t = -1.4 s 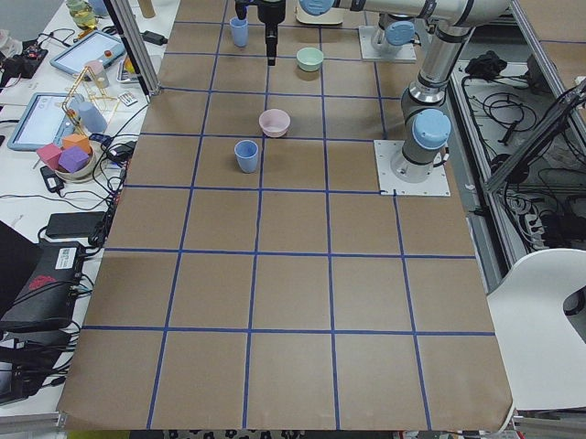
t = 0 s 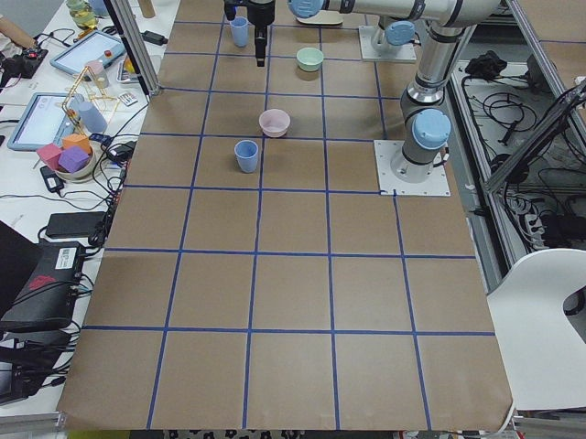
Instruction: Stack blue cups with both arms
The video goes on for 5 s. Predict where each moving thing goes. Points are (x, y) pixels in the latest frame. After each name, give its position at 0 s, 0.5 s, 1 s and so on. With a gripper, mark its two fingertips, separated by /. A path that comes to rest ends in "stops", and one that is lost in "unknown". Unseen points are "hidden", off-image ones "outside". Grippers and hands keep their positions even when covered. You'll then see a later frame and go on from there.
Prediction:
blue cup: (246, 156) (246, 156) (246, 156) (246, 156) (246, 156) (241, 148) (233, 136) (229, 121) (233, 104) (237, 87) (239, 77)
right gripper: (260, 67)/(261, 62) (256, 80)/(255, 74) (251, 93)/(250, 87) (247, 109)/(245, 101) (248, 142)/(245, 136) (243, 144)/(241, 139) (235, 130)/(233, 125) (231, 114)/(229, 111) (234, 97)/(233, 93) (238, 80)/(237, 76) (242, 66)/(241, 62)

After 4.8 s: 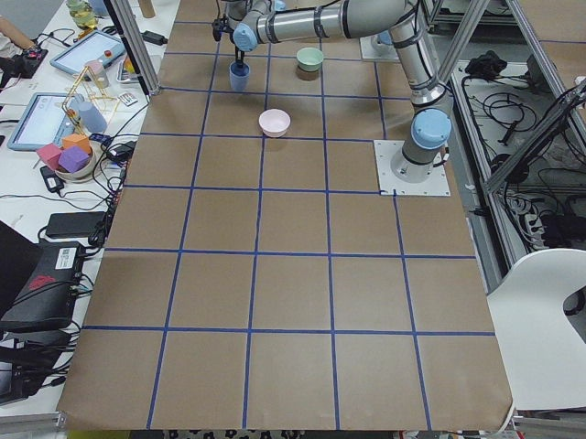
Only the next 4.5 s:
blue cup: hidden hidden (239, 22) (237, 36) (236, 50) (236, 55) (236, 60) (236, 68) stops
right gripper: (240, 70)/(239, 67) (245, 60)/(243, 56) (250, 54)/(248, 48) (256, 56)/(255, 51) (262, 58)/(262, 53) (267, 60)/(267, 55) (270, 61)/(270, 57) stops

